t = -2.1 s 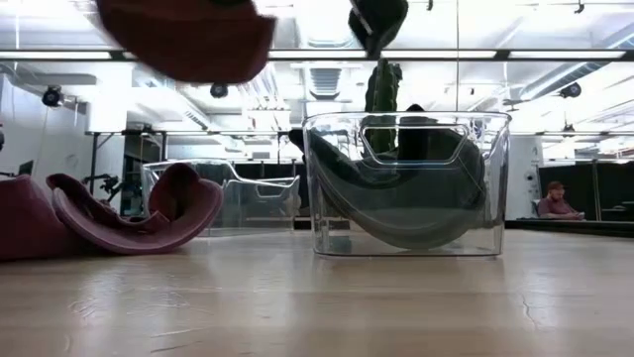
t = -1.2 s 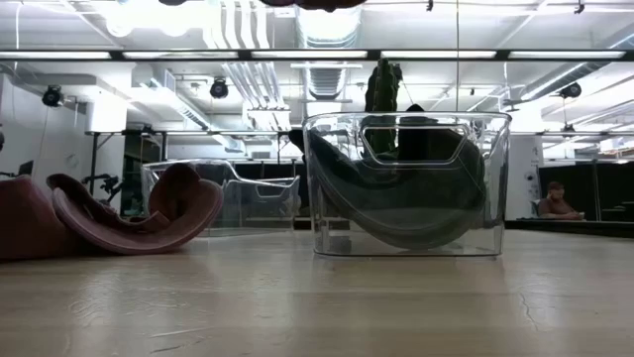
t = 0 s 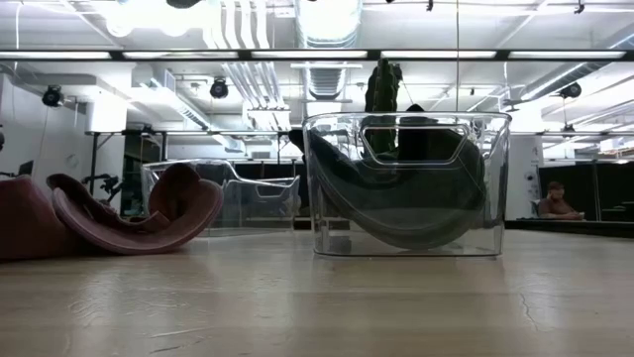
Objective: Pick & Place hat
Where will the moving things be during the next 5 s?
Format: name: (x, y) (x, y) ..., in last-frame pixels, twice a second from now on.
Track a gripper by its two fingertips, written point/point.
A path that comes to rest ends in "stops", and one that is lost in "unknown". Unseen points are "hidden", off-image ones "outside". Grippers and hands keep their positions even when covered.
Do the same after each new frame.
maroon baseball cap: hidden (309, 2) (288, 3) (246, 31) (229, 133) (223, 186) (218, 210) stops
robot's left gripper: outside outside outside (201, 19)/(201, 19) (186, 111)/(187, 111) (190, 153)/(194, 152) (167, 154)/(180, 151) (199, 83)/(208, 70) (201, 26)/(207, 7) (197, 12)/outside (221, 25)/(218, 0)
robot's right gripper: outside outside outside outside outside outside outside outside/(303, 5) (287, 27)/(309, 58) (279, 32)/(298, 64) outside

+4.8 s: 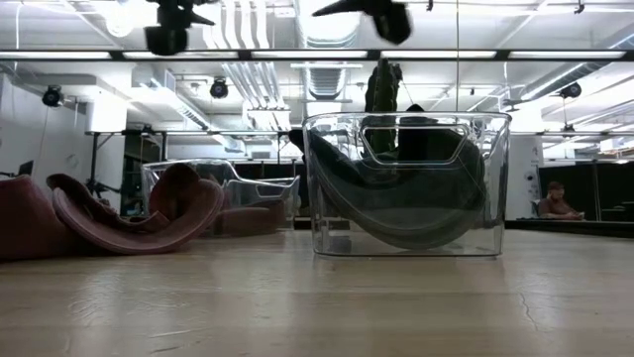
maroon baseball cap: (137, 212) (137, 212) (137, 212) (137, 213) (144, 185) (162, 99) (172, 35) (156, 31) (159, 33) (223, 36) (298, 20)
robot's left gripper: (212, 15)/outside (231, 52)/(224, 26) (231, 152)/(215, 146) (221, 193)/(202, 190) (203, 172)/(202, 172) (230, 54)/(230, 53) outside outside outside (280, 3)/outside outside
robot's right gripper: outside/(308, 13) outside outside outside/(388, 3) outside/(388, 4) outside outside outside outside (323, 26)/(324, 26) outside

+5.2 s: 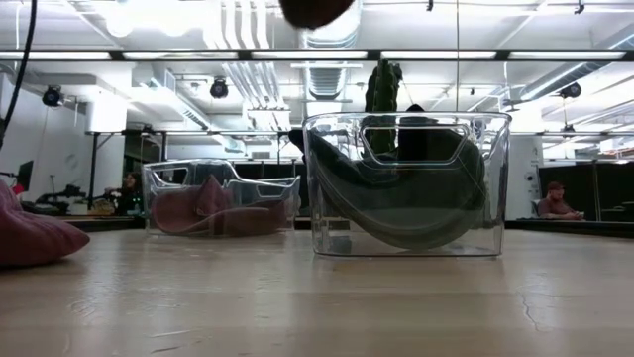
maroon baseball cap: (317, 4) hidden hidden hidden hidden hidden hidden hidden (255, 20) (228, 79) (211, 138)
robot's left gripper: outside outside outside outside outside outside outside outside outside (207, 68)/(207, 68) (189, 130)/(189, 130)

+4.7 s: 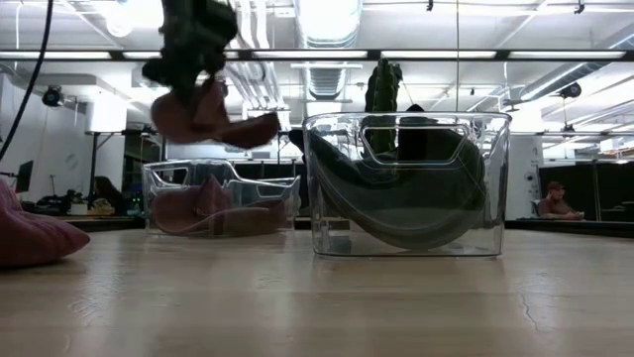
maroon baseball cap: (210, 118) (211, 151) (212, 184) stops
maroon baseball cap: (14, 230) (14, 230) (14, 230) (14, 230) (14, 230) (14, 230) (14, 230) (15, 231) (29, 202) (104, 68) (196, 81)
robot's left gripper: (189, 101)/(189, 101) (200, 133)/(201, 133) (198, 143)/(203, 140) (165, 89)/(175, 75) (72, 21)/outside outside outside outside outside outside (174, 54)/(174, 54)

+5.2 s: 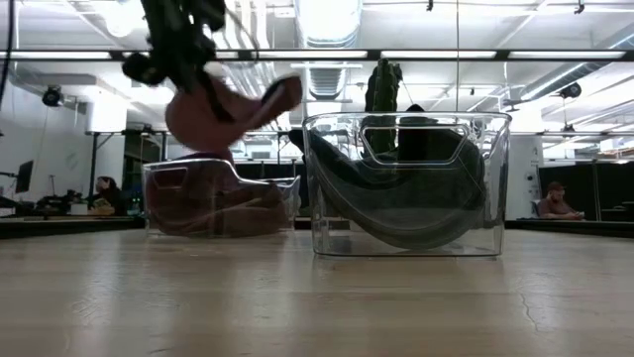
maroon baseball cap: (224, 112) (224, 155) (219, 161) (215, 167) (211, 173) stops
robot's left gripper: (191, 88)/(191, 88) (197, 131)/(198, 131) (196, 150)/(200, 148) (191, 125)/(200, 124) (225, 65)/(230, 58) outside outside outside (170, 13)/(170, 13) (162, 28)/(162, 28) (150, 58)/(150, 58)
robot's right gripper: outside outside outside outside outside outside outside outside outside outside (525, 23)/(525, 23)

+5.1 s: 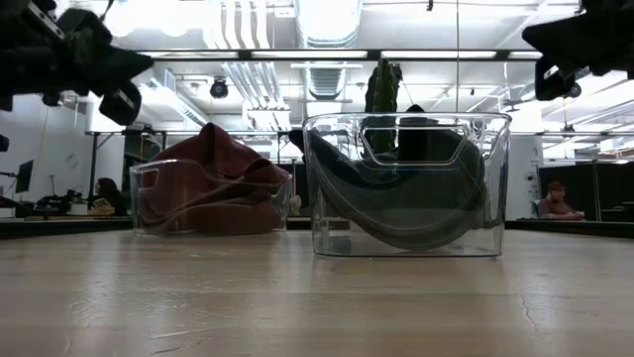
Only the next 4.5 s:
robot's left gripper: (149, 65)/(149, 65) (155, 92)/(155, 92) (154, 95)/(154, 95) (154, 96)/(154, 96) (154, 97)/(154, 97) (155, 93)/(155, 93) stops

